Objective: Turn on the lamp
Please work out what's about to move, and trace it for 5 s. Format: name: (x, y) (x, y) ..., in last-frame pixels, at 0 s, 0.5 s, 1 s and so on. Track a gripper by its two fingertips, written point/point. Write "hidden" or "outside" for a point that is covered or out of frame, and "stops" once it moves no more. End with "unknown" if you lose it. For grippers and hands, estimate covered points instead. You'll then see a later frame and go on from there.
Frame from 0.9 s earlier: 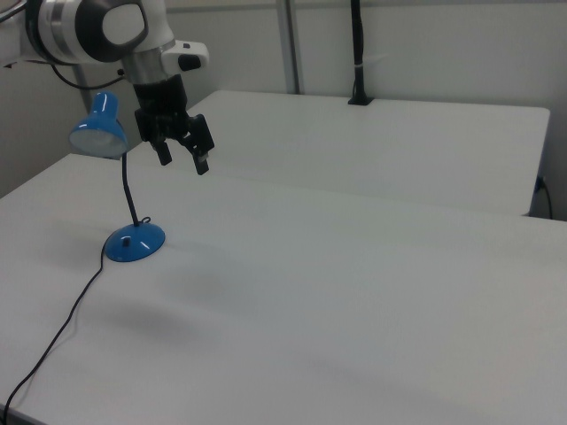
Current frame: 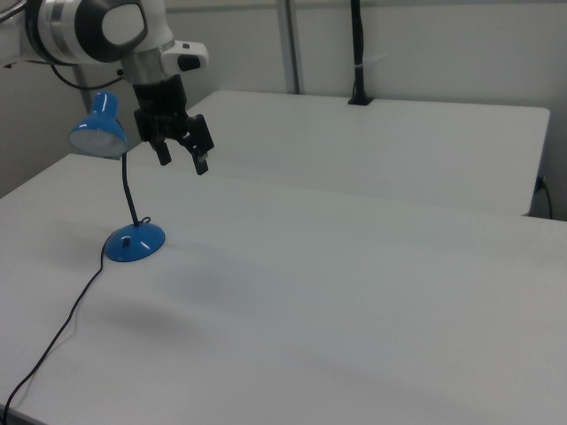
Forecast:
gripper: (203, 172)/(169, 164) (203, 172)/(168, 165) (194, 184)/(148, 186) (157, 213)/(123, 217) (123, 232)/(123, 232) (116, 243)/(116, 243) (117, 251)/(116, 251) (116, 243)/(115, 243) (118, 242)/(117, 242) (121, 238)/(121, 238) (124, 236)/(123, 236)

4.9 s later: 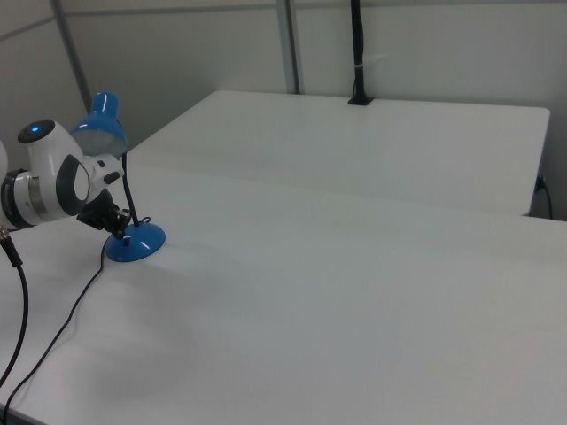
gripper: (123, 236)/(123, 236) (126, 236)/(126, 236) (127, 237)/(126, 237) (128, 237)/(127, 237) (129, 237)/(128, 237) (119, 250)/(118, 250) (108, 252)/(82, 256) (106, 228)/(74, 233) (164, 197)/(132, 189) (208, 165)/(175, 153) (214, 160)/(181, 148)

